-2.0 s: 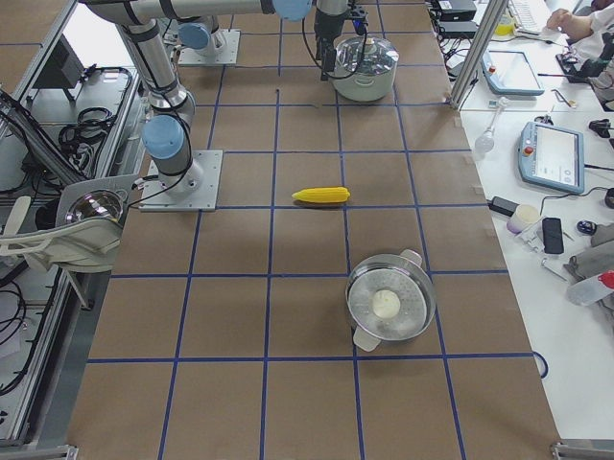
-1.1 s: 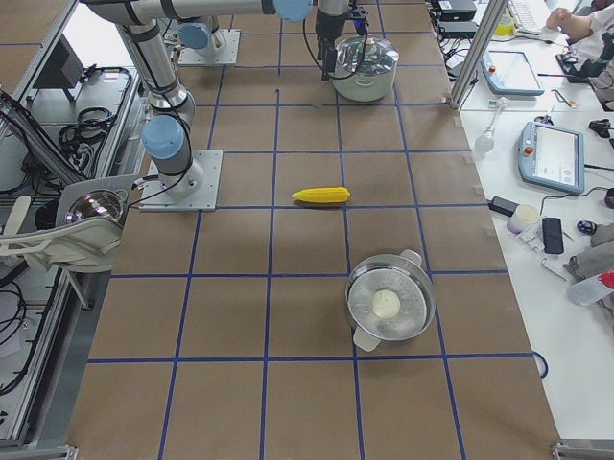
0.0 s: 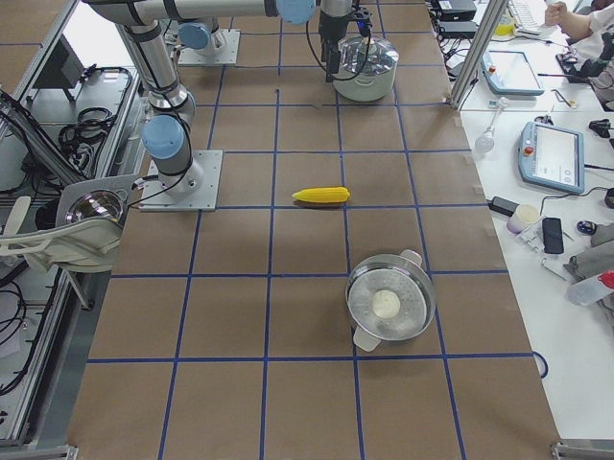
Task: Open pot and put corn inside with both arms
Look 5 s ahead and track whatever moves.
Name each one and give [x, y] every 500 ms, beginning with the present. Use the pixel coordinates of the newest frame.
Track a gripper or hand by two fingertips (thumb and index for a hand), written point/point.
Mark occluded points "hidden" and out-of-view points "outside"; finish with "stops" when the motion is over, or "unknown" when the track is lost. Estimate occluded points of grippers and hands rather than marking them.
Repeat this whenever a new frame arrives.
yellow corn cob: [321, 195] [321, 195] [321, 195] [321, 195] [321, 195] [321, 195] [321, 195] [321, 195] [321, 195] [321, 195] [329, 170]
left gripper (near arm): [329, 82]/[329, 76] [329, 82]/[329, 76] [329, 83]/[329, 76] [333, 106]/[333, 97] [327, 143]/[327, 134] [320, 182]/[320, 173] [323, 195]/[323, 185] [325, 203]/[325, 192] [327, 203]/[327, 193] [328, 202]/[328, 193] [335, 176]/[335, 168]
person's hand: [551, 9]/[546, 14] [552, 16]/[545, 22] [553, 23]/[545, 29] stops

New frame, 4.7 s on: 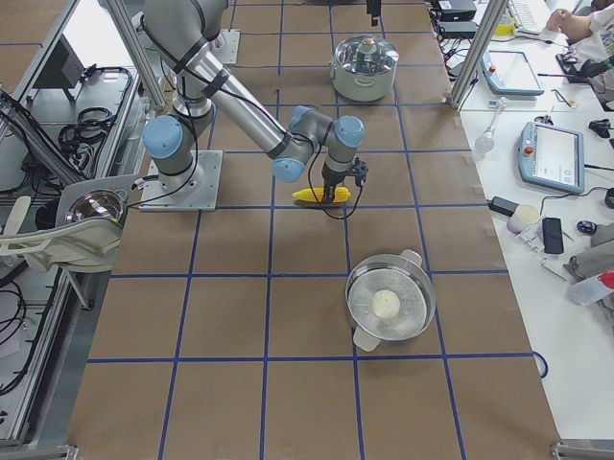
yellow corn cob: [321, 195] [333, 157] [344, 118] [349, 100] [350, 89] [356, 73] [366, 54] [372, 48] [370, 60] [368, 69] [368, 69]
glass pot lid: [366, 53] [366, 53] [366, 53] [369, 41] [374, 24] [377, 15] hidden [338, 13] [337, 21] [336, 28] [336, 30]
left gripper (near arm): [328, 202]/[328, 194] [339, 164]/[339, 155] [350, 125]/[350, 117] [354, 107]/[354, 100] [355, 97]/[355, 89] [360, 80]/[360, 73] [370, 60]/[370, 53] [377, 50]/[377, 43] stops
right gripper (far arm): [375, 26]/[369, 14] [373, 35]/[368, 26] [370, 44]/[366, 37] [373, 34]/[369, 28] [377, 17]/[373, 12] [379, 8]/[375, 3] outside [341, 7]/[338, 4] [340, 16]/[337, 11] [340, 22]/[337, 17] [340, 24]/[337, 18]

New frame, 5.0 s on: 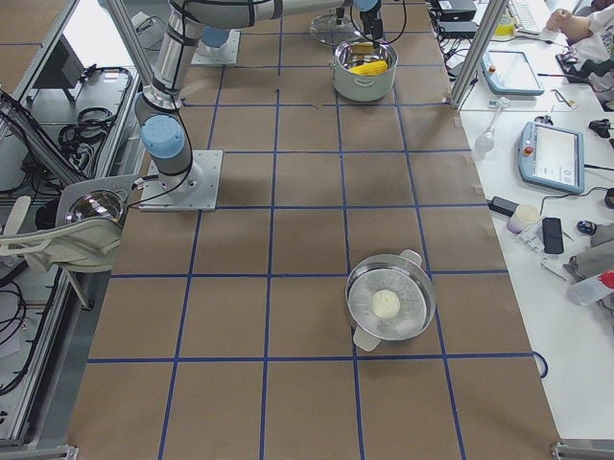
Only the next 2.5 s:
left gripper (near arm): [377, 49]/[376, 42] [363, 62]/[362, 55] [349, 75]/[349, 67] [326, 87]/[326, 79] [321, 82]/[321, 74] [318, 75]/[318, 68]

